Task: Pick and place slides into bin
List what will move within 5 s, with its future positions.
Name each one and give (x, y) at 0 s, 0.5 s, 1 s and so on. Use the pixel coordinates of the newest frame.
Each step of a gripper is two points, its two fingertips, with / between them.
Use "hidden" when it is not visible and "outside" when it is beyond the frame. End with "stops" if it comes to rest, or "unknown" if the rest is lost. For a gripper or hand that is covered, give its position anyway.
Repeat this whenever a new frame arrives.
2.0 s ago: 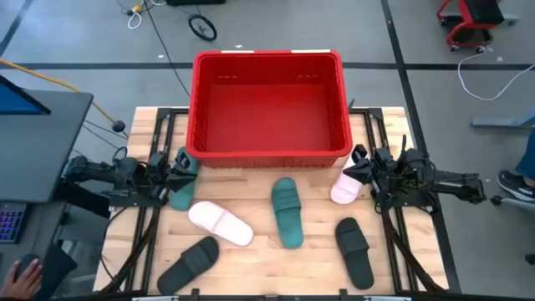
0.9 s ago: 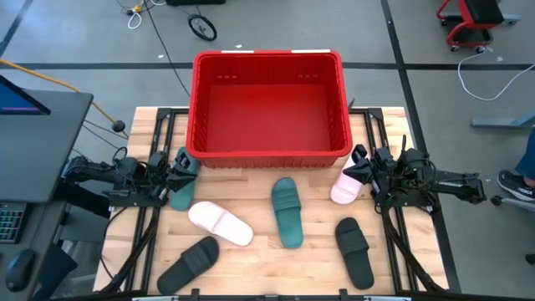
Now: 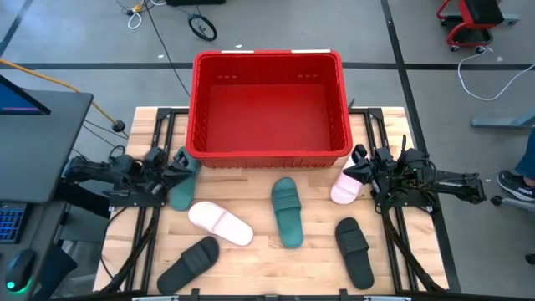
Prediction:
green slide sandal: (287, 212) (287, 212) (287, 212) (287, 212) (287, 212) (287, 212) (286, 209) (286, 217) (285, 193) (268, 128) (236, 116)
robot's left gripper: (191, 172)/(189, 174) (177, 137)/(177, 140) (188, 121)/(188, 124) (202, 123)/(202, 125) (201, 123)/(202, 124) (202, 123)/(202, 125) (202, 123)/(202, 125) (202, 123)/(202, 125) (202, 124)/(202, 125) (189, 108)/(189, 109) (187, 105)/(188, 106)
robot's right gripper: (343, 171)/(343, 171) (343, 172)/(342, 171) (410, 163)/(409, 162) (339, 213)/(339, 213) (311, 243)/(310, 242) (286, 215)/(283, 207) (284, 204)/(282, 195) (283, 200)/(282, 199) (281, 194)/(281, 194) (260, 98)/(260, 97) (227, 96)/(227, 96)

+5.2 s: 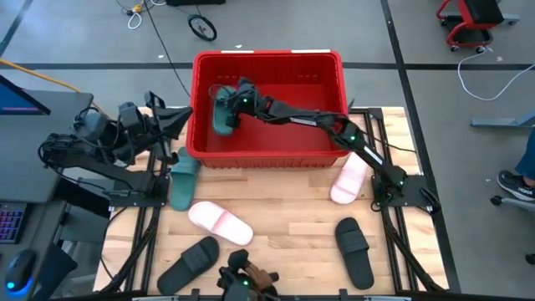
robot's left gripper: (194, 109)/(194, 110) (211, 119)/(211, 120) (213, 121)/(214, 121) (198, 192)/(199, 193) (186, 186)/(187, 187) (178, 178)/(179, 181) (172, 169)/(176, 179) (176, 173)/(177, 174) (193, 196)/(193, 196) (186, 205)/(189, 213) (174, 207)/(180, 217)
robot's right gripper: (226, 98)/(227, 97) (227, 101)/(228, 97) (227, 89)/(232, 80) (269, 111)/(271, 100) (279, 167)/(275, 153) (278, 169)/(275, 155) (278, 168)/(274, 155) (278, 168)/(275, 155) (280, 170)/(276, 156) (286, 173)/(283, 160) (288, 174)/(284, 161)

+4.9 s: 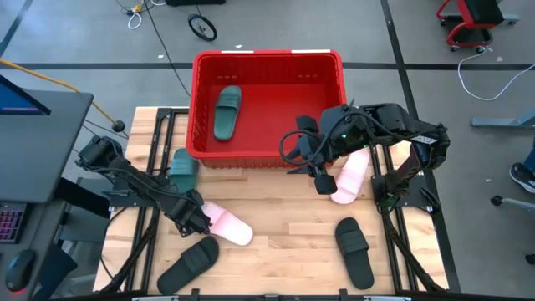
green slide sandal: (183, 179) (182, 181) (199, 167) (229, 143) (242, 118) (242, 106) (254, 112) stops
pink slide sandal: (221, 223) (222, 224) (226, 226) (231, 228) stops
robot's left gripper: (175, 207)/(181, 218) (177, 204)/(180, 208) (189, 222)/(189, 222) (220, 213)/(220, 213) (236, 120)/(236, 120) (250, 121)/(250, 121) (244, 124)/(244, 124) (242, 125)/(243, 127) (240, 121)/(246, 129) (241, 94)/(248, 102) (231, 63)/(231, 63)
robot's right gripper: (288, 174)/(284, 161) (288, 174)/(284, 161) (288, 174)/(284, 161) (291, 176)/(288, 164) (292, 181)/(289, 169) (292, 183)/(289, 171) (292, 183)/(289, 171) (293, 183)/(290, 171) (294, 182)/(295, 171) (299, 117)/(302, 112) (284, 101)/(284, 101)

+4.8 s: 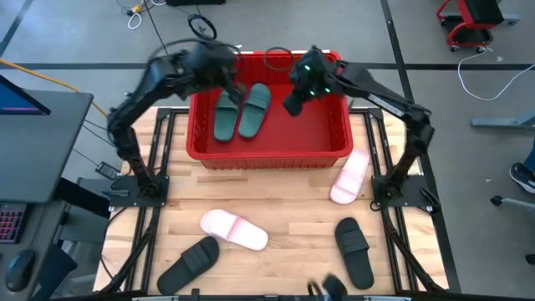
pink slide sandal: (234, 230) (234, 230) (234, 230) (234, 230) (234, 230) (234, 230) (234, 230) (234, 230) (230, 228) (215, 224) (214, 222)
robot's left gripper: (237, 71)/(237, 72) (223, 58)/(223, 59) (222, 59)/(222, 60) (222, 62)/(222, 62) (244, 122)/(245, 127) (233, 179)/(238, 188) (229, 219)/(235, 226) (229, 222)/(234, 228) (221, 220)/(226, 225) (212, 216)/(217, 221) (205, 211)/(206, 212)
robot's right gripper: (289, 96)/(289, 96) (271, 111)/(271, 111) (250, 100)/(250, 100) (264, 109)/(264, 109) (314, 169)/(314, 167) (335, 219)/(335, 210) (325, 216)/(325, 207) stops

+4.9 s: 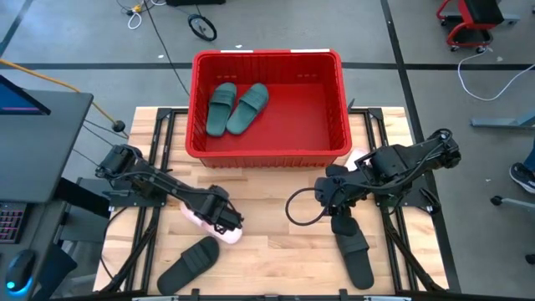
pink slide sandal: (211, 221) (226, 227) (246, 167) (272, 108) (299, 95) (308, 107) (308, 110) (306, 114) stops
robot's left gripper: (207, 212)/(210, 214) (216, 214)/(216, 215) (250, 180)/(250, 180) (269, 83)/(269, 83) (301, 79)/(301, 79) (304, 99)/(304, 99) (304, 97)/(304, 97) (301, 97)/(303, 101) (307, 89)/(312, 95) (313, 67)/(318, 74) (309, 56)/(314, 64)
robot's right gripper: (323, 216)/(322, 207) (322, 214)/(321, 205) (314, 194)/(315, 185) (309, 168)/(313, 161) (319, 145)/(324, 141) (320, 143)/(325, 139) (320, 142)/(325, 138) (320, 143)/(324, 140) (319, 159)/(323, 155) (337, 184)/(340, 180) (354, 214)/(358, 211)

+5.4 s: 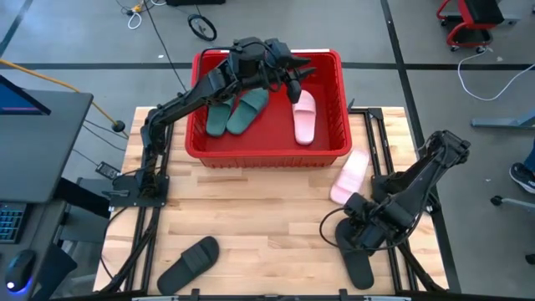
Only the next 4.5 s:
robot's left gripper: (310, 60)/(314, 68) (311, 61)/(315, 69) (311, 62)/(315, 69) (311, 64)/(315, 71) (311, 64)/(315, 71) (312, 68)/(316, 74) (321, 93)/(323, 99) (324, 106)/(326, 112) (322, 112)/(324, 118) (322, 112)/(324, 118)
robot's right gripper: (352, 220)/(357, 214) (342, 214)/(348, 206) (339, 199)/(344, 191) (337, 199)/(342, 191) (343, 196)/(347, 189) (344, 196)/(344, 196) (340, 208)/(340, 208) (340, 211)/(343, 203) (338, 210)/(343, 200) (339, 204)/(344, 198)

